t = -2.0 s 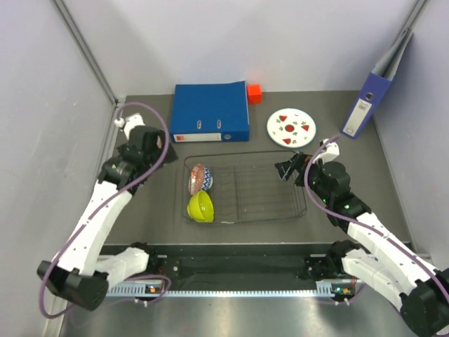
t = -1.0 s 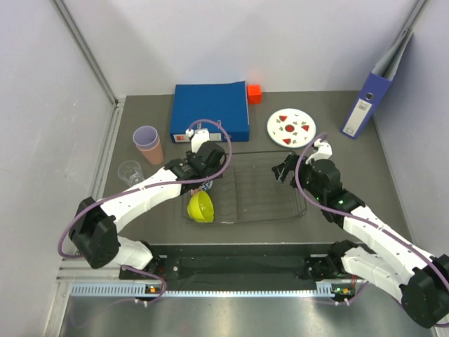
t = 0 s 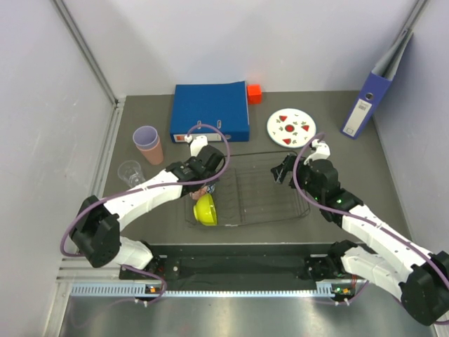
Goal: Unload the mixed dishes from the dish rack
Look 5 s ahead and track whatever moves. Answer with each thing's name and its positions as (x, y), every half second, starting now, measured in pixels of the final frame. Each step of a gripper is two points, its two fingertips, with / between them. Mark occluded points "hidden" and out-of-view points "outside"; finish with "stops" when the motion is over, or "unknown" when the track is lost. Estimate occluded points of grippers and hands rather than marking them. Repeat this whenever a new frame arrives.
red and blue patterned bowl: (203, 184) (201, 182) (197, 187) (196, 190) (196, 188) (199, 172) (208, 148) (240, 180) (248, 189) (260, 195) (264, 197)
lime green bowl: (206, 210) (201, 208) (198, 213) (198, 217) stops
wire dish rack: (248, 189) (246, 188) (242, 193) stops
robot's left gripper: (210, 176)/(210, 176) (210, 174)/(210, 174) (203, 184)/(203, 184) (204, 186)/(204, 186) (198, 184)/(198, 184) (201, 170)/(201, 170) (214, 141)/(214, 141) (253, 198)/(253, 198) (251, 208)/(251, 208) (260, 216)/(260, 216) (264, 217)/(264, 217)
robot's right gripper: (273, 169)/(294, 172) (272, 169)/(293, 172) (270, 170)/(291, 172) (270, 170)/(291, 172) (269, 170)/(290, 172) (269, 170)/(290, 172) (274, 151)/(296, 153) (288, 129)/(315, 133) (278, 155)/(303, 151) (265, 179)/(285, 170) (272, 186)/(277, 183)

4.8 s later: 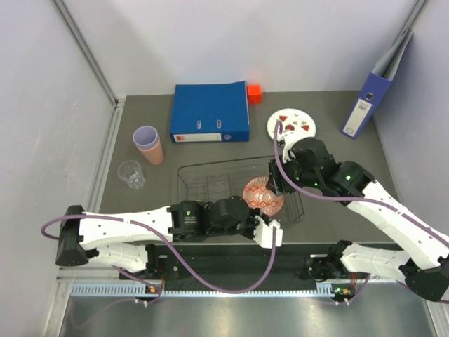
red and blue patterned bowl: (264, 197) (271, 190) (295, 163) (318, 138) (335, 147) (344, 154) (343, 158) stops
robot's left gripper: (264, 216)/(264, 216) (264, 216)/(264, 216) (254, 172)/(264, 201) (200, 144)/(229, 153) (193, 158)/(220, 159) (193, 163)/(220, 164) (197, 165)/(223, 167) (198, 166)/(224, 168) (194, 173)/(214, 175) (201, 200)/(209, 200) (199, 210)/(226, 205)
robot's right gripper: (268, 186)/(280, 180) (274, 185)/(275, 185) (284, 173)/(285, 173) (332, 146)/(333, 146) (355, 158)/(355, 159) (357, 163)/(358, 163) (350, 166)/(356, 173) (354, 136)/(361, 145) (280, 150)/(288, 152) (279, 171)/(286, 172) (278, 176)/(286, 177)

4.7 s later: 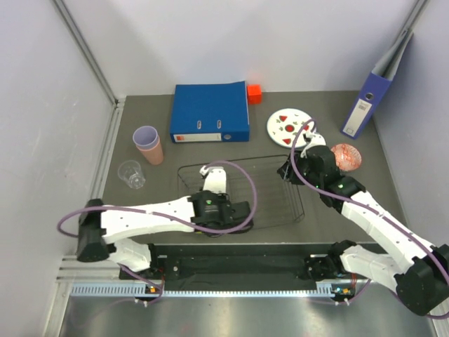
lime green bowl: (197, 217) hidden (197, 217) (197, 217) (197, 217) (197, 217) (197, 216) hidden hidden (217, 199) (215, 185)
wire dish rack: (240, 195) (240, 195) (240, 195) (240, 195) (240, 195) (240, 195) (239, 195) (237, 196) (241, 197) (252, 199) (255, 200)
robot's left gripper: (208, 206)/(214, 206) (188, 210)/(214, 200) (172, 197)/(195, 185) (168, 188)/(174, 185) (191, 202)/(203, 197) (189, 212)/(199, 208) (186, 216)/(194, 214) (187, 217)/(187, 217) (191, 216)/(191, 216) (196, 210)/(196, 210) (199, 197)/(199, 197)
robot's right gripper: (279, 171)/(286, 171) (278, 176)/(285, 177) (276, 177)/(283, 178) (276, 177)/(284, 178) (273, 178)/(281, 179) (272, 177)/(281, 177) (272, 177)/(280, 178) (271, 178)/(279, 179) (271, 179)/(279, 179) (271, 180)/(279, 180) (270, 176)/(279, 176)

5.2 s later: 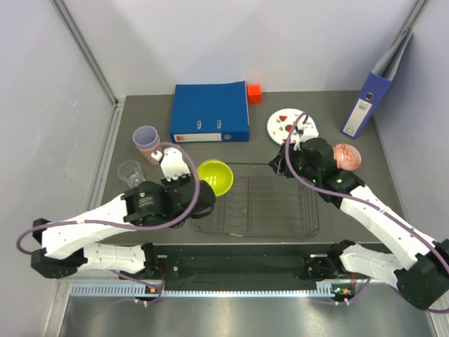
lime green bowl: (215, 178) (254, 151) (272, 142) (276, 143) (277, 145) (316, 130) (339, 136) (341, 142) (343, 148) (343, 149) (344, 152)
robot's left gripper: (195, 185)/(195, 185) (235, 155)/(235, 155) (258, 146)/(258, 146) (257, 152)/(257, 152) (253, 155)/(266, 151) (221, 159)/(245, 148) (213, 169)/(236, 159) (210, 170)/(233, 160) (211, 173)/(234, 163) stops
robot's right gripper: (270, 163)/(280, 163) (276, 144)/(299, 144) (282, 146)/(301, 148) (285, 146)/(295, 146) (289, 146)/(291, 146) (334, 131)/(335, 132) (346, 150)/(346, 151) (351, 154)/(352, 155) (348, 162)/(349, 163) stops

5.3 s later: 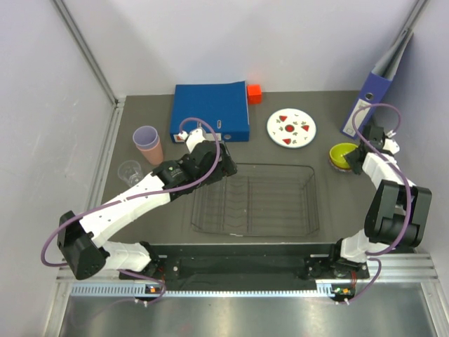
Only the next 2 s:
robot's left gripper: (211, 175)/(234, 166) (213, 175)/(236, 166) (215, 175)/(237, 166) (214, 175)/(237, 168) (201, 179)/(226, 176)
robot's right gripper: (349, 162)/(353, 168) (350, 158)/(357, 168) (354, 153)/(361, 163) (326, 123)/(336, 133) (289, 153)/(295, 153)

